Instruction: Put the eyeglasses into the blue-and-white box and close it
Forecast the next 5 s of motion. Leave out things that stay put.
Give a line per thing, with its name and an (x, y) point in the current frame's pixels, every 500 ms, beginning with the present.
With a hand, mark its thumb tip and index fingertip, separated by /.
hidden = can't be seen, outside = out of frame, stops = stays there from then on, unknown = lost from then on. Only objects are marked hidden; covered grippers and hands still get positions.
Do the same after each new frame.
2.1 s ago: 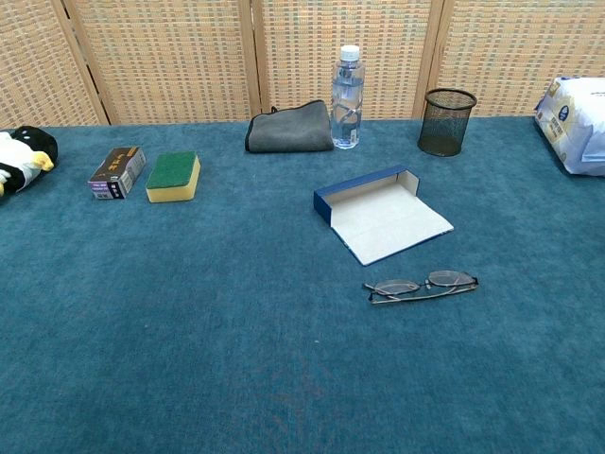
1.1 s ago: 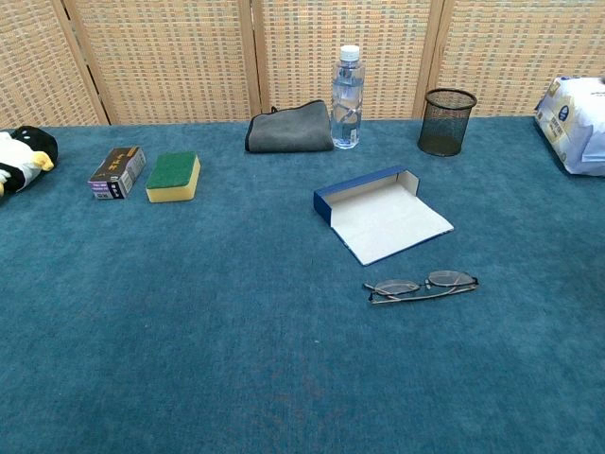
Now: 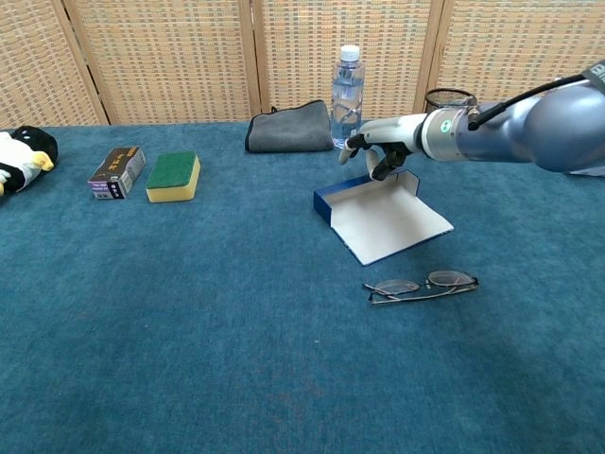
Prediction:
blue-and-white box: (381, 215) (387, 219) (397, 230) (400, 235) stops
thin-framed eyeglasses: (422, 287) (422, 287) (422, 287) (423, 289) (423, 289) (423, 289) (423, 289) (423, 289) (426, 290) (431, 286) (424, 270)
white five-fingered robot hand: (370, 153)/(341, 161) (386, 160)/(368, 176) (416, 166)/(397, 187) (423, 158)/(398, 156) (435, 199)/(396, 152) (448, 279)/(407, 243) (436, 292)/(405, 268) (439, 301)/(412, 278) (441, 302)/(423, 286) (439, 289)/(432, 282) (431, 270)/(427, 266)

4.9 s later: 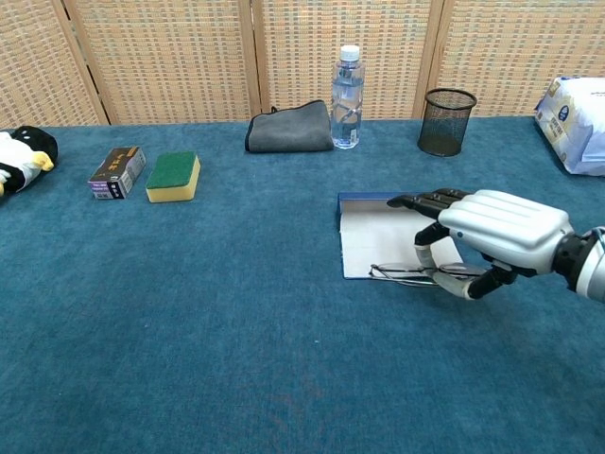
blue-and-white box: (400, 235) (400, 235) (400, 235) (400, 235) (400, 235) (400, 235) (400, 235) (400, 235) (399, 232) (394, 219) (389, 204)
thin-framed eyeglasses: (427, 274) (399, 239) (392, 227) (392, 224) (392, 223) (392, 223) (392, 223) (392, 223) (392, 221) (388, 212) (385, 202)
white five-fingered robot hand: (435, 275)/(431, 270) (404, 240)/(400, 234) (391, 227)/(389, 222) (393, 224)/(391, 219) (396, 233)/(390, 222) (399, 250)/(383, 231) (406, 270)/(383, 243) (411, 280)/(386, 253) (410, 277)/(387, 252) (404, 257)/(388, 239) (399, 234)/(385, 217)

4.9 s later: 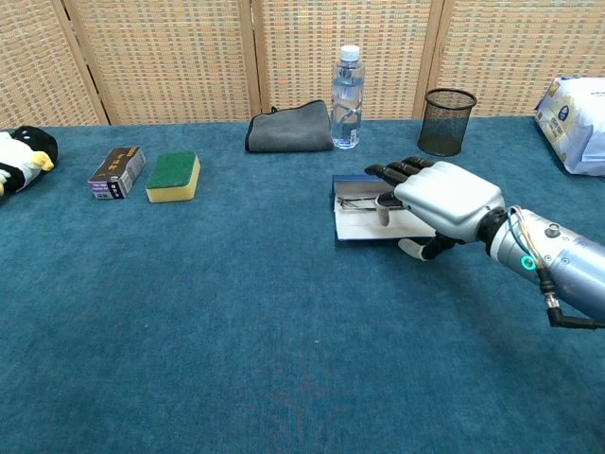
blue-and-white box: (390, 208) (388, 197) (390, 200) (397, 215) (419, 255) (431, 261) (426, 269) (412, 256) (402, 247) (395, 239) (393, 237)
thin-framed eyeglasses: (386, 203) (384, 200) (386, 204) (394, 220) (411, 257) (424, 263) (423, 273) (407, 256) hidden hidden hidden
white five-fingered robot hand: (400, 242)/(385, 225) (400, 221)/(390, 206) (403, 223)/(402, 213) (411, 235)/(411, 222) (446, 257)/(446, 244) (464, 258)/(460, 246) (452, 265)/(440, 249) (440, 261)/(434, 247) (427, 241)/(424, 229) (414, 230)/(375, 193) (410, 228)/(343, 163)

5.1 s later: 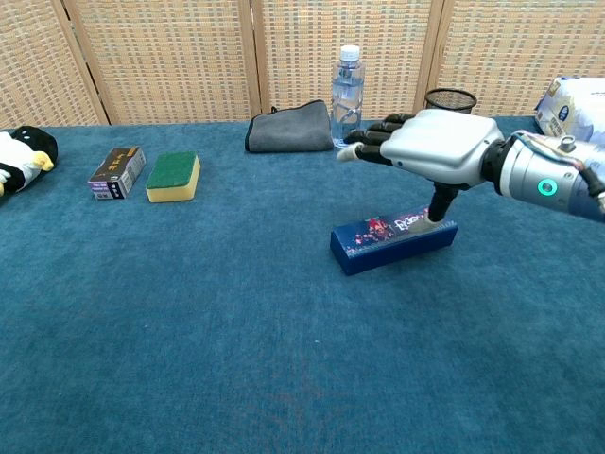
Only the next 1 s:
white five-fingered robot hand: (410, 228)/(338, 157) (437, 270)/(355, 215) (406, 251)/(369, 215)

